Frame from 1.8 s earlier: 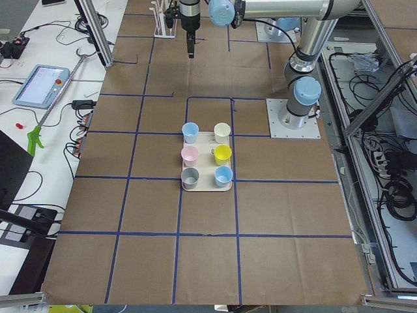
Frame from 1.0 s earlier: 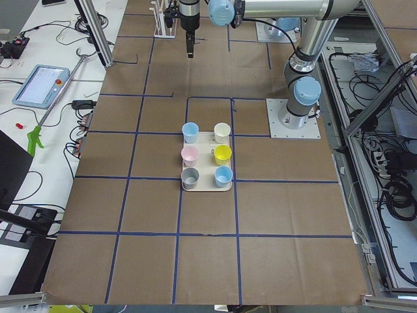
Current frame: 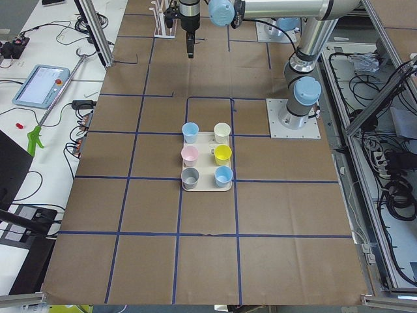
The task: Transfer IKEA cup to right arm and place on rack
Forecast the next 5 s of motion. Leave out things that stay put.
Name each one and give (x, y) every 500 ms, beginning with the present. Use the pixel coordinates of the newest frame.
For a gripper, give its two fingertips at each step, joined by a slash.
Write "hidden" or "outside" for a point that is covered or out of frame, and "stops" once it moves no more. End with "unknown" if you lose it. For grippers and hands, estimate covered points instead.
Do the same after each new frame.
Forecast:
light blue cup: (190, 132) (190, 132) (190, 132) (190, 132) (190, 132) (190, 132) (190, 132) (190, 132) (190, 132) (187, 128) (172, 100)
robot's left gripper: (191, 58)/(192, 45) (190, 61)/(191, 48) (188, 87)/(189, 71) (187, 112)/(189, 96) (187, 126)/(189, 110) (190, 129)/(191, 115) (192, 131)/(193, 117) (192, 131)/(193, 119) (193, 129)/(193, 127) (189, 124)/(189, 123) (172, 100)/(172, 99)
robot's right gripper: outside outside outside outside outside (185, 2)/outside (180, 0)/(183, 2) outside/(186, 7) outside/(190, 9) stops

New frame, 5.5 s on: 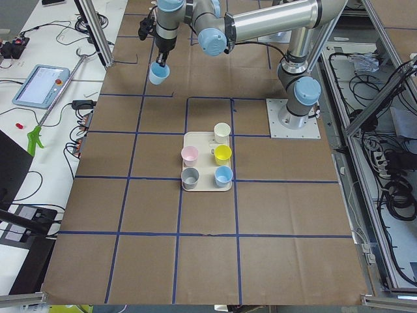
light blue cup: (158, 73) (160, 37) (168, 30) (175, 23) (179, 22) (181, 22) (182, 23) (182, 23) (182, 23) (182, 22) (176, 16)
robot's left gripper: (162, 58)/(162, 57) (162, 24)/(162, 23) (170, 18)/(171, 17) (182, 19)/(183, 19) (189, 18)/(189, 18) (190, 18)/(190, 18) (190, 18)/(190, 18) (189, 18)/(190, 18) (189, 18)/(189, 18) (187, 20)/(191, 14) (180, 30)/(189, 13)
robot's right gripper: outside/(191, 12) outside/(191, 12) outside/(192, 13) outside/(193, 14) (183, 5)/(193, 18) (180, 11)/(189, 24) (176, 14)/(185, 27) (175, 18)/(184, 30) (175, 21)/(183, 30) stops

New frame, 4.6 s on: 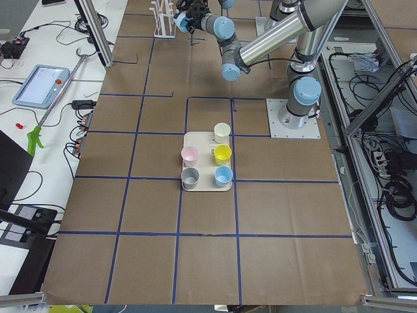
light blue cup: (182, 22) (175, 15) (169, 8) (158, 2) hidden hidden hidden (151, 4) (152, 9) (152, 14) (152, 14)
robot's left gripper: (186, 21)/(191, 12) (179, 32)/(188, 15) (170, 52)/(174, 33) (169, 60)/(167, 43) (186, 53)/(184, 38) (195, 51)/(195, 37) (203, 68)/(205, 54) (214, 99)/(215, 84) (222, 111)/(222, 95) (220, 122)/(221, 107) (220, 130)/(221, 115)
robot's right gripper: (176, 20)/(183, 29) (173, 19)/(180, 28) (161, 4)/(166, 13) outside outside outside (143, 0)/outside (146, 6)/(148, 1) (147, 6)/(150, 0) outside outside

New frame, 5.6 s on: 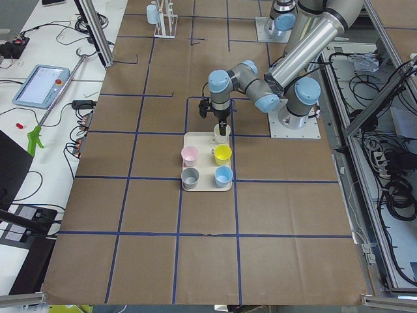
cream cup: (222, 133) (221, 133) (221, 133) (212, 124) (189, 98) (170, 74) (167, 54) (163, 34) (163, 19) (172, 18) (173, 18)
robot's left gripper: (224, 135)/(224, 120) (225, 133)/(225, 122) (225, 128)/(225, 127) (217, 119)/(217, 119) (194, 91)/(194, 91) (167, 53)/(167, 53) (158, 23)/(159, 22) (165, 15)/(165, 15) (171, 15)/(171, 15) (180, 16)/(181, 16) (181, 15)/(181, 14)
robot's right gripper: outside outside outside outside outside outside outside/(185, 2) outside/(184, 7) outside/(183, 11) outside/(178, 16) (169, 5)/(179, 21)

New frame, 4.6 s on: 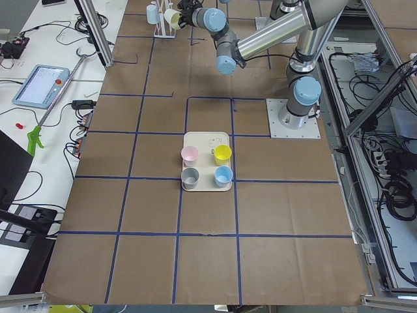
cream cup: (173, 18) (173, 18) (173, 18) (173, 18) (173, 18) (173, 17) (172, 16) (166, 8) (158, 0) hidden hidden
robot's left gripper: (181, 16)/(182, 15) (180, 15)/(181, 14) (181, 14)/(181, 14) (181, 14)/(181, 14) (180, 14)/(181, 14) (179, 15)/(182, 11) (174, 22)/(185, 7) (170, 33)/(179, 16) (162, 47)/(165, 29) (180, 55)/(179, 41) (193, 58)/(192, 45)
robot's right gripper: (168, 1)/(178, 17) (169, 6)/(179, 21) (168, 7)/(178, 22) (166, 11)/(176, 26) (166, 14)/(175, 26) (166, 15)/(174, 25) (166, 14)/(173, 25) (158, 3)/(165, 14) outside outside outside

